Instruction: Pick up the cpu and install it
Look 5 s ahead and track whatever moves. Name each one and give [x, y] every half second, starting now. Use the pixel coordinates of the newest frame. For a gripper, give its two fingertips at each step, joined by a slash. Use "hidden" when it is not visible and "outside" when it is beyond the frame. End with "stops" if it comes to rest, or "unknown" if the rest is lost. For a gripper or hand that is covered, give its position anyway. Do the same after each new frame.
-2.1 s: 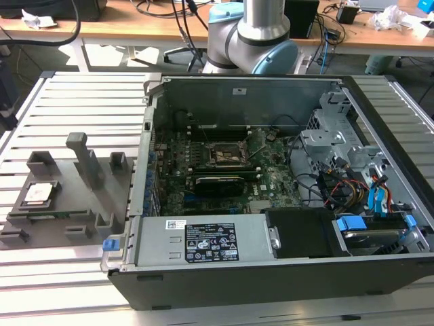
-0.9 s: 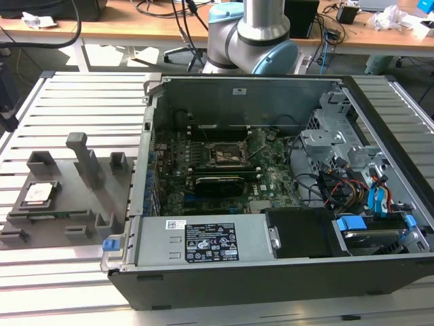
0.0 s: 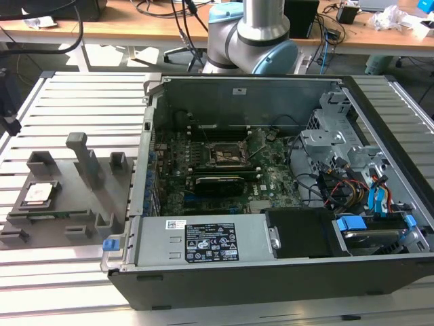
gripper: [16, 134]/outside [17, 136]/outside [18, 137]/outside [19, 138]/outside [20, 139]/outside [20, 140]/outside [21, 141]/outside [22, 142]/outside stops

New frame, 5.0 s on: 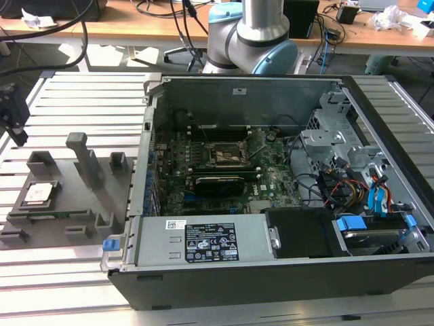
gripper: [23, 144]/outside [24, 145]/outside [24, 146]/outside [25, 146]/outside [25, 147]/outside [26, 148]/outside [26, 149]/outside [27, 150]/outside [28, 151]/outside stops

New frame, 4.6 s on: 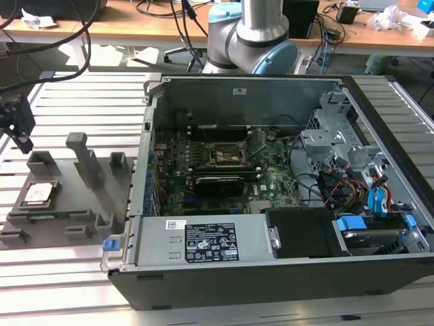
gripper: [28, 152]/outside [29, 153]/outside [30, 153]/outside [30, 154]/outside [31, 156]/outside [33, 159]/outside [33, 162]/outside [35, 164]/[1, 166] [35, 167]/[1, 170] [37, 169]/[4, 172] [41, 174]/[8, 177]

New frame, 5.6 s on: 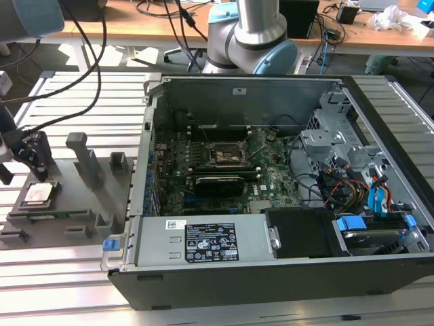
gripper: [44, 179]/[12, 182] [46, 184]/[15, 187] [48, 188]/[17, 191] [51, 191]/[20, 194] [54, 194]/[24, 197] [55, 195]/[25, 198] [54, 196]/[28, 198] [53, 196]/[29, 198] [53, 196]/[29, 198] [52, 196]/[29, 198] [51, 193]/[27, 196]

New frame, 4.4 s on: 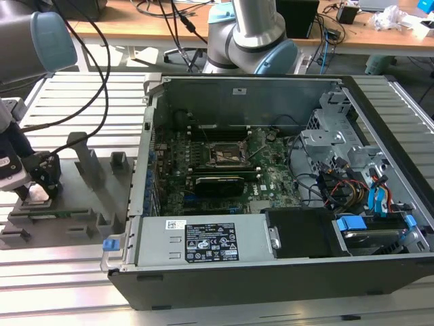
silver square CPU: [39, 194] [37, 192] [34, 189] [31, 185] [27, 181] [24, 177] [21, 174] [19, 171] [17, 169] [14, 166] [12, 164]
gripper: [53, 196]/[29, 198] [51, 194]/[27, 196] [49, 191]/[25, 193] [47, 187]/[22, 190] [44, 184]/[19, 186] [41, 180]/[16, 182] [39, 177]/[13, 179] [37, 174]/[11, 176] [36, 172]/[9, 174] [34, 169]/[7, 171] [33, 167]/[5, 169]

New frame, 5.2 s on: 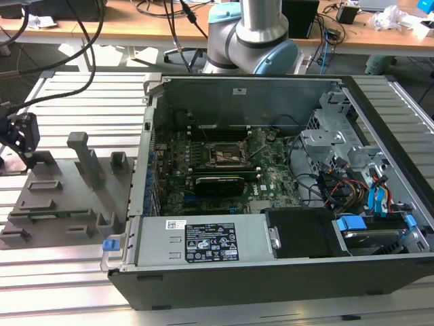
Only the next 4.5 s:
silver square CPU: [11, 163] [8, 160] [6, 156] [3, 153] [2, 149] [1, 145] [0, 141] hidden hidden hidden
gripper: [32, 166]/[4, 168] [30, 163]/[2, 165] [28, 160]/outside [26, 157]/outside [24, 154]/outside [21, 149]/outside [18, 145]/outside [12, 137]/outside [7, 129]/outside [8, 118]/outside

